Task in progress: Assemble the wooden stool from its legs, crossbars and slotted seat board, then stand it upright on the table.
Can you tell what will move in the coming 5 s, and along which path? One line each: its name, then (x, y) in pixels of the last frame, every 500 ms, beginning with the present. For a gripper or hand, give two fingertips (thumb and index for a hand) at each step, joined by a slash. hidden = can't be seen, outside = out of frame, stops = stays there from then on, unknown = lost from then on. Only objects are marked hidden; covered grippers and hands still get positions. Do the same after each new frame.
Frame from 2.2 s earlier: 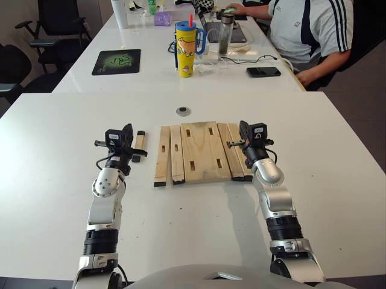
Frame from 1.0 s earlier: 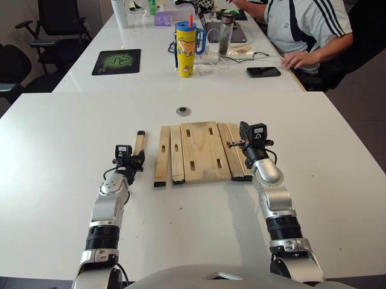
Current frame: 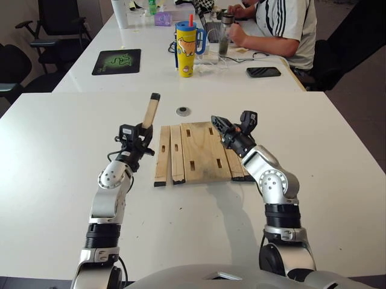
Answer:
short wooden crossbar with black ends: (149, 117) (192, 114) (199, 119) (211, 122) (239, 128) (237, 130) (235, 132) stops
left gripper: (141, 123)/(152, 125) (180, 121)/(190, 127) (187, 125)/(197, 131) (177, 124)/(187, 129) (152, 120)/(163, 123) (149, 120)/(160, 121) (147, 119)/(158, 120) (146, 116)/(157, 118) (146, 115)/(157, 116) (145, 115)/(155, 116) (142, 118)/(153, 118)
right gripper: (211, 117)/(214, 116) (200, 104)/(205, 102) (205, 100)/(213, 97) (216, 106)/(223, 103) (243, 115)/(249, 113) (239, 119)/(245, 117) (235, 118)/(242, 116) (234, 82)/(243, 79) (238, 48)/(248, 45) (261, 38)/(272, 35) (263, 73)/(273, 71)
hand on the left: (232, 14)/(227, 10) (233, 13)/(229, 9) (233, 13)/(229, 9) (235, 11)/(231, 7) (240, 7)/(236, 4) (254, 11)/(252, 7) (262, 12)/(259, 8) (243, 10)/(237, 6) (233, 17)/(225, 13) (231, 17)/(223, 13) (230, 15)/(223, 12)
hand on the right: (230, 29)/(227, 28) (231, 27)/(228, 26) (232, 25)/(230, 24) (235, 23)/(232, 22) (240, 20)/(237, 19) (257, 15)/(256, 11) (269, 11)/(270, 5) (263, 16)/(264, 10) (259, 25)/(261, 21) (256, 25)/(259, 21) (254, 25)/(256, 20)

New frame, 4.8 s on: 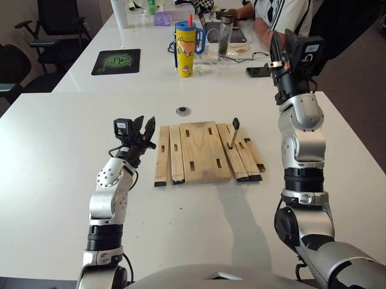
short wooden crossbar with black ends: (233, 134) (233, 134) (233, 134) (237, 133) (240, 130) (238, 128) (235, 128) (236, 127) (238, 126) (236, 125) (232, 123)
slotted wooden leg: (232, 151) (232, 151) (232, 151) (232, 151) (233, 149) (233, 147) (232, 147) (232, 146) (231, 144) (230, 144) (228, 141)
left gripper: (144, 116)/(154, 116) (139, 120)/(150, 121) (139, 123)/(150, 125) stops
right gripper: (275, 31)/(286, 29) (245, 137)/(254, 133) (237, 169)/(247, 164) (237, 178)/(246, 173) (242, 175)/(251, 171) (238, 174)/(248, 170) (234, 164)/(244, 159) (233, 160)/(244, 155) (233, 158)/(245, 154) (232, 161)/(244, 157) (229, 157)/(241, 154)
hand on the right: (255, 25)/(257, 20) (253, 25)/(256, 20) (253, 25)/(256, 20) (254, 25)/(256, 21) (253, 25)/(256, 21) (253, 25)/(255, 20) (252, 23)/(255, 18) (245, 21)/(245, 17) (236, 20)/(233, 16) stops

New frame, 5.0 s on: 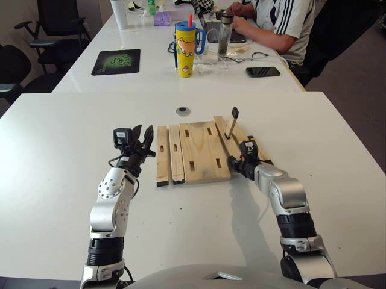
short wooden crossbar with black ends: (232, 123) (212, 98) (195, 106) (188, 117) (190, 120) (192, 123) (188, 121) (181, 117) (173, 113) (176, 117) (182, 123)
slotted wooden leg: (228, 141) (220, 123) (206, 131) (197, 142) (194, 143) (190, 145) (181, 141) (169, 134) (157, 127) stops
slotted wooden leg: (163, 155) (163, 155) (163, 155) (163, 155) (163, 155) (163, 155) (162, 155) (161, 155) (161, 155) (157, 155) (154, 155)
slotted wooden leg: (176, 154) (176, 154) (176, 154) (176, 154) (176, 154) (176, 154) (175, 154) (174, 154) (172, 154) (169, 154) (165, 154)
slotted wooden seat board: (203, 151) (203, 151) (203, 151) (203, 151) (203, 151) (203, 151) (202, 150) (201, 147) (200, 144) (197, 144) (195, 145)
left gripper: (141, 124)/(152, 125) (152, 135)/(162, 135) (170, 150)/(179, 149) (173, 144)/(181, 141) (168, 138)/(176, 133) (163, 131)/(171, 125) (154, 124)/(163, 118) (143, 118)/(151, 111) (132, 112)/(139, 103) (135, 112)/(142, 104) (140, 113)/(149, 106)
right gripper: (229, 157)/(241, 154) (222, 127)/(233, 125) (212, 138)/(225, 136) (206, 152)/(220, 149) (204, 159)/(218, 152) (203, 166)/(216, 155) (199, 169)/(212, 157) (195, 170)/(206, 157) (191, 171)/(201, 157) (197, 169)/(207, 155) (205, 166)/(216, 152)

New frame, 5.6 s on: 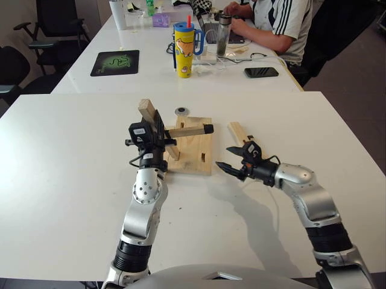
short wooden crossbar with black ends: (189, 131) (188, 134) (188, 137) stops
slotted wooden leg: (149, 155) (148, 155) (148, 155) (148, 155) (147, 155) (146, 153) (146, 153) (144, 139) (140, 71) (136, 3) (166, 21)
left gripper: (147, 114)/(157, 110) (139, 131)/(150, 129) (132, 147)/(142, 149) (135, 162)/(144, 166) (136, 167)/(147, 172) (132, 165)/(146, 170) (135, 162)/(149, 167) (135, 145)/(150, 148) (124, 75)/(147, 82) (113, 4)/(144, 16) (143, 30)/(166, 48)
right gripper: (215, 163)/(226, 149) (227, 152)/(241, 142) (239, 141)/(256, 135) (244, 138)/(261, 134) (242, 140)/(260, 136) (240, 140)/(258, 137) (238, 141)/(256, 137) (234, 128)/(252, 125) (221, 64)/(239, 62) (208, 0)/(226, 0) (204, 2)/(222, 0)

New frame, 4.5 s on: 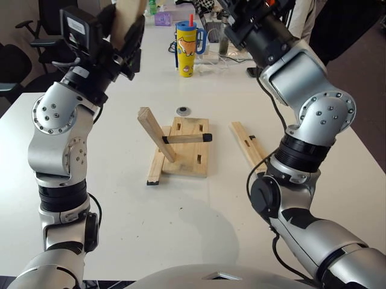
short wooden crossbar with black ends: (188, 138) (188, 138) (188, 139) (188, 140) (188, 140) (188, 140) (188, 140) (191, 139) (199, 136) (200, 134) (200, 133)
slotted wooden leg: (158, 136) (158, 136) (158, 136) (158, 137) (158, 138) (157, 140) (157, 140) (161, 139) (170, 138) stops
slotted wooden leg: (136, 3) (166, 21) (176, 33) (172, 41) (191, 46) (216, 51) (220, 102) (226, 131) (234, 126) (231, 123) (228, 123)
left gripper: (113, 4)/(144, 16) (143, 30)/(166, 48) (153, 46)/(173, 65) (151, 55)/(169, 73) (126, 37)/(150, 51) (96, 11)/(127, 21) (93, 71)/(117, 72) (92, 106)/(113, 102) (96, 104)/(117, 100) (108, 97)/(129, 94) (124, 91)/(145, 88)
right gripper: (208, 0)/(226, 0) (204, 2)/(222, 0) (203, 2)/(220, 0) (204, 0)/(220, 0) (221, 1)/(236, 0) (242, 2)/(256, 0) (240, 63)/(254, 62) (242, 98)/(255, 99) (247, 95)/(262, 98) (240, 89)/(255, 93) (235, 89)/(250, 93)

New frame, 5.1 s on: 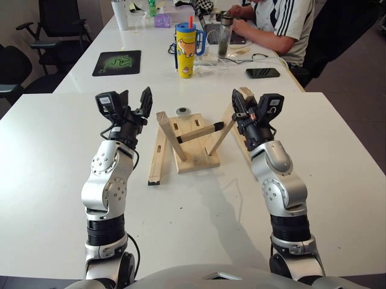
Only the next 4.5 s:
slotted wooden leg: (228, 123) (230, 124) (229, 122) (228, 121) (227, 120) (225, 120) (223, 120) (224, 120) (223, 121) (219, 121)
left gripper: (127, 90)/(149, 87) (127, 91)/(149, 87) (126, 91)/(148, 87) (125, 90)/(147, 87) (126, 90)/(147, 86) (127, 87)/(149, 83) (131, 81)/(153, 76) stops
right gripper: (234, 89)/(250, 93) (236, 92)/(252, 95) (227, 108)/(244, 108) (223, 113)/(240, 112) (224, 105)/(241, 106) (224, 99)/(242, 101) (220, 100)/(240, 101) (221, 101)/(241, 101) (220, 102)/(241, 101) (219, 103)/(237, 99)

